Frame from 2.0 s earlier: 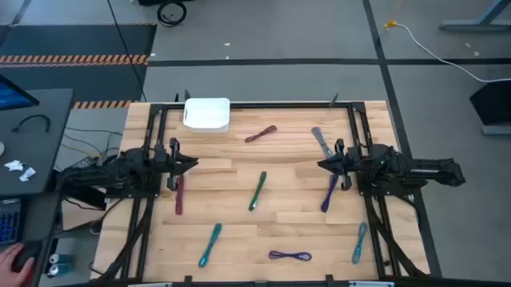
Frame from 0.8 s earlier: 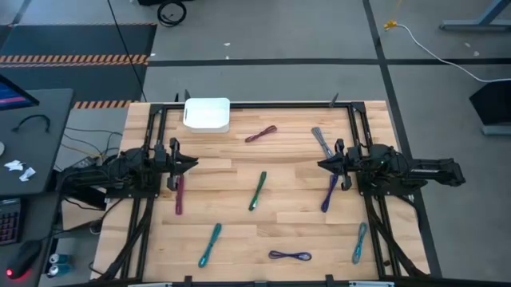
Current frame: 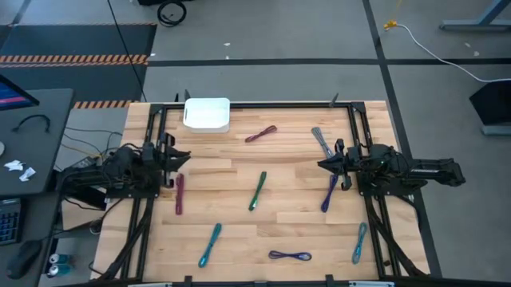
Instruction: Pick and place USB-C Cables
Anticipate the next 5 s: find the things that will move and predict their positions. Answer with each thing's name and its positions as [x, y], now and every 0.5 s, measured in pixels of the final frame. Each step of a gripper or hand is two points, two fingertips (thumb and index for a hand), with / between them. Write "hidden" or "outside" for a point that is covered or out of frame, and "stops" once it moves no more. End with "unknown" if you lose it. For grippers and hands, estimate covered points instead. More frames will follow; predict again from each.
maroon coiled cable: [180, 195] [180, 195] [180, 195] [180, 195] [189, 189] [199, 162] [211, 101] [205, 108] [210, 113] stops
operator's hand: outside outside outside outside outside outside [184, 284]/[187, 271] [183, 265]/[177, 253] [188, 263]/[193, 246] outside outside
robot's left gripper: [190, 153]/[190, 156] [202, 142]/[202, 142] [193, 170]/[199, 173] [175, 186]/[189, 190] [181, 187]/[186, 188] [213, 145]/[214, 145] [217, 101]/[217, 103] [213, 110]/[213, 111] [215, 111]/[215, 115] [214, 95]/[217, 105] [235, 139]/[239, 146]

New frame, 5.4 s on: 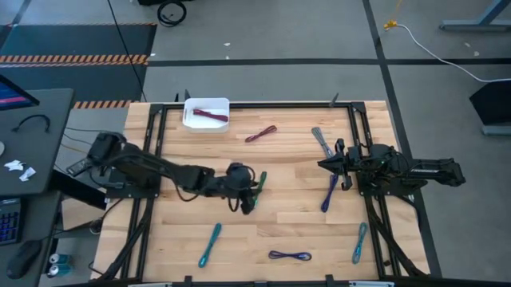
green coiled cable: [258, 191] [258, 191] hidden hidden [236, 186] [223, 155] [210, 125] [206, 116] [208, 123] stops
robot's left gripper: [259, 184]/[262, 190] [258, 180]/[268, 191] [256, 182]/[263, 189] [252, 185]/[255, 187] [232, 176]/[233, 177] [217, 129]/[216, 130] [211, 111]/[211, 112] [212, 117]/[212, 119] [211, 112]/[212, 120] [217, 109]/[220, 117] [216, 183]/[218, 187]

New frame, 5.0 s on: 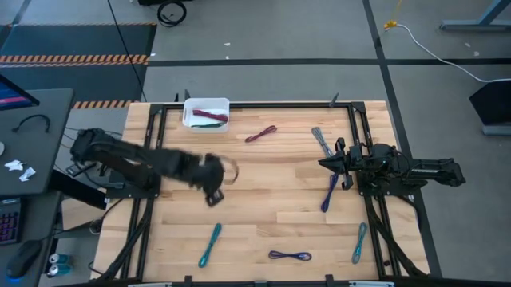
teal coiled cable: [210, 246] [210, 246] [210, 246] [209, 240] [204, 214] hidden hidden [206, 105] [208, 108] stops
operator's hand: outside outside outside outside outside outside outside [182, 274]/[185, 257] [182, 268]/[185, 249] [182, 265]/[184, 245] outside
robot's left gripper: [216, 183]/[218, 187] [206, 231]/[216, 232] [204, 239]/[215, 242] [208, 244]/[215, 246] [204, 235]/[205, 236] [208, 160]/[208, 161] [208, 112]/[208, 113] [214, 106]/[214, 107] [214, 105]/[214, 108] [209, 97]/[211, 105] [246, 122]/[248, 128]

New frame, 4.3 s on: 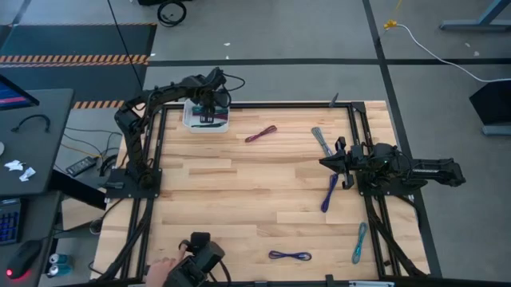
maroon coiled cable: [261, 134] [261, 134] [261, 134] [261, 134] [261, 134] [261, 134] [261, 134] [258, 135] [244, 131] [231, 127] [213, 116]
robot's left gripper: [212, 103]/[212, 109] [226, 103]/[228, 110] [268, 144]/[269, 150] [270, 129]/[274, 137] [259, 122]/[267, 131] [259, 130]/[266, 138] [252, 133]/[259, 139] [259, 143]/[260, 145] [257, 142]/[257, 144] [232, 138]/[232, 139] [196, 113]/[196, 115]

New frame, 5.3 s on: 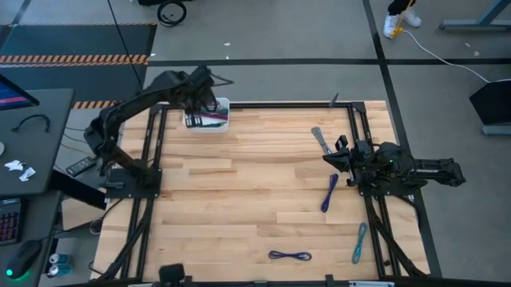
maroon coiled cable: [200, 107] [206, 114] [210, 119] [210, 120] [210, 120] hidden [210, 120] stops
robot's left gripper: [196, 106]/[196, 108] [199, 113]/[199, 114] [204, 115]/[204, 117] [196, 108]/[199, 118] [224, 101]/[226, 108] [260, 139]/[261, 144] [257, 160]/[258, 163] [249, 161]/[250, 163] stops
robot's right gripper: [324, 158]/[324, 157] [324, 158]/[324, 157] [324, 158]/[324, 157] [324, 158]/[324, 157] [336, 150]/[336, 149] [348, 146]/[347, 145] [326, 157]/[325, 155] [318, 185]/[318, 184] [315, 213]/[315, 212] [327, 207]/[323, 199] [333, 205]/[324, 195]

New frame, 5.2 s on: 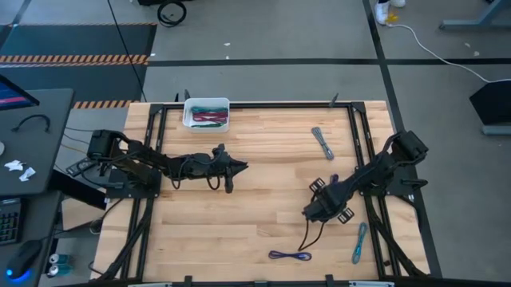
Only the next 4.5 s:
purple coiled cable: [330, 193] [298, 191] [271, 173] [263, 167] [260, 166] [254, 166] [244, 160] [226, 131] [210, 113] [212, 116]
robot's left gripper: [248, 164]/[249, 166] [248, 166]/[249, 168] [249, 166]/[249, 169] [250, 162]/[251, 178] [262, 164]/[264, 175] [263, 171]/[263, 172] [244, 164]/[245, 165] [220, 124]/[221, 125] [188, 117]/[189, 118] [199, 120]/[200, 121]
robot's right gripper: [333, 205]/[326, 197] [304, 195]/[304, 194] [269, 166]/[269, 165] [257, 165]/[257, 164] [257, 164]/[257, 163] [257, 169]/[257, 163] [282, 166]/[284, 156] [293, 173]/[294, 164] stops

